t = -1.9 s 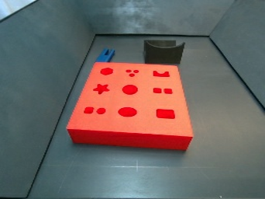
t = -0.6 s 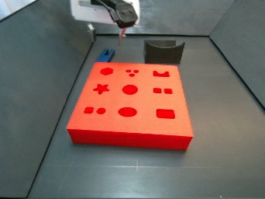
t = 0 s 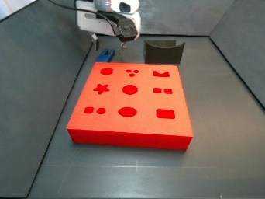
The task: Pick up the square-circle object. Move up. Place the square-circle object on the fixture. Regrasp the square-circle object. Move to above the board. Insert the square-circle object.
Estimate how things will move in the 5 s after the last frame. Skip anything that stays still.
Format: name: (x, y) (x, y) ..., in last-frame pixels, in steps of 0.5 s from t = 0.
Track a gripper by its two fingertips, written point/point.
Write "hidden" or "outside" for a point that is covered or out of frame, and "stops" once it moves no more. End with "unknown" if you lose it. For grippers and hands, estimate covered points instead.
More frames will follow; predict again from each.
blue two-pronged square-circle peg: (105, 58) (105, 58) (105, 58) (104, 57) (105, 52) (104, 39) (102, 25) (103, 9) (118, 10) (131, 8) (142, 5)
gripper: (121, 54)/(100, 50) (121, 57)/(100, 53) (116, 56)/(106, 55) (115, 55)/(106, 54) (116, 49)/(106, 48) (116, 38)/(106, 37) (116, 23)/(105, 22) (114, 5)/(102, 4) (127, 6)/(115, 7) (141, 9)/(129, 9) (153, 10)/(141, 11)

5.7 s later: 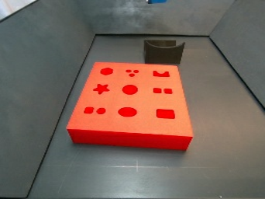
blue two-pronged square-circle peg: (157, 1) (159, 10) (161, 20) (164, 29) (164, 43) (164, 49) stops
gripper: (163, 2)/(151, 3) (169, 2)/(157, 2) (170, 15)/(158, 15) (168, 36)/(157, 35) (168, 51)/(157, 50) (176, 45)/(153, 45) (179, 28)/(154, 29) (185, 14)/(157, 13) (191, 2)/(159, 0) (189, 2)/outside (188, 0)/outside

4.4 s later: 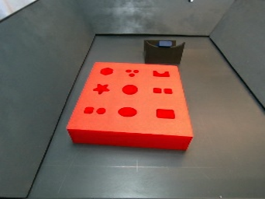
blue two-pronged square-circle peg: (164, 49) (164, 49) (164, 49) (164, 49) (164, 49) (164, 49) (164, 49) (164, 45) (168, 28) (173, 8) (171, 0)
gripper: (189, 2)/outside (188, 1)/outside outside outside outside (177, 21)/(152, 20) (175, 37)/(151, 38) (168, 46)/(157, 46) (174, 29)/(162, 29) (180, 7)/(168, 8) outside

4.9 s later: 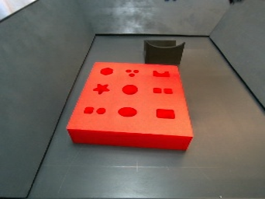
blue two-pronged square-circle peg: (171, 0) hidden hidden hidden hidden (129, 1) (131, 24) (103, 64) (96, 81) (89, 86) (91, 87)
gripper: outside outside outside outside outside outside (147, 20)/(128, 19) (116, 63)/(95, 63) (109, 78)/(89, 79) (102, 84)/(81, 85) (104, 87)/(83, 87)

